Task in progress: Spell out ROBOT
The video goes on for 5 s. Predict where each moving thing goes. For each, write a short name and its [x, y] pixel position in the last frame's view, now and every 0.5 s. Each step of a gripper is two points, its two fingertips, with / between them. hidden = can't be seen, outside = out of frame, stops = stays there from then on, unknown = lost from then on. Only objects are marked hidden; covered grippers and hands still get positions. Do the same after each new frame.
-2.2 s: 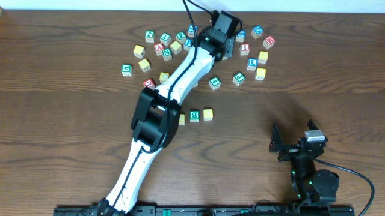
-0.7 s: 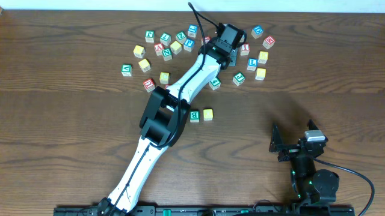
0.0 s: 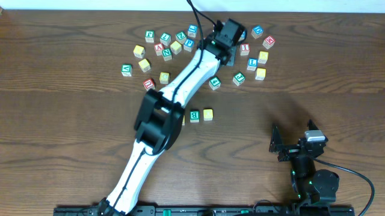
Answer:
robot's left gripper: [216, 51]/[222, 52] [209, 67]/[217, 69] [219, 105]/[226, 106] [218, 111]/[225, 111] [216, 114]/[226, 114] [214, 112]/[228, 114] [161, 87]/[178, 87] [108, 99]/[121, 95] [140, 121]/[147, 120] [149, 123]/[154, 122] [159, 121]/[164, 121]

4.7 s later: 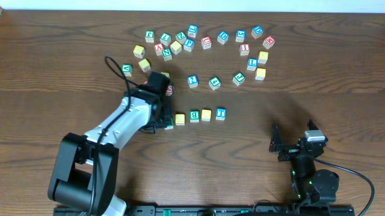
green R block: [168, 123] [173, 122] [176, 122] [178, 122] [179, 122] [179, 122] hidden hidden hidden hidden hidden
yellow O block: [180, 119] [183, 119] [185, 120] [188, 120] [189, 120] [189, 120] [189, 120] [189, 120] [189, 120] hidden hidden
robot's left gripper: [156, 123]/[161, 122] [162, 119]/[167, 119] [169, 116]/[174, 116] [170, 109]/[175, 109] [177, 103]/[181, 103] [172, 113]/[177, 113] [178, 130]/[181, 131] [178, 134]/[180, 134] [179, 134]/[181, 134] [180, 132]/[182, 132] [181, 130]/[183, 130]

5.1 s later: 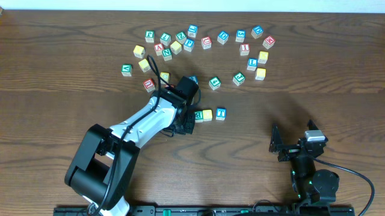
robot's left gripper: [182, 129]/[184, 129] [181, 130]/[183, 130] [200, 99]/[201, 99] [229, 102]/[230, 102] [231, 105]/[231, 105] [227, 107]/[228, 107] [224, 104]/[225, 104] [230, 112]/[231, 113] [231, 115]/[231, 116] [225, 110]/[226, 111] [222, 111]/[223, 111]

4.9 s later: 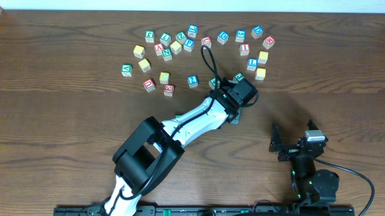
robot's left gripper: [223, 111]/[224, 111] [222, 110]/[223, 111] [181, 86]/[194, 88] [100, 89]/[138, 85] [98, 90]/[136, 86] [98, 90]/[136, 86] [94, 67]/[133, 59] [76, 87]/[107, 72] [76, 117]/[103, 105] [81, 123]/[105, 112] [88, 129]/[111, 116]

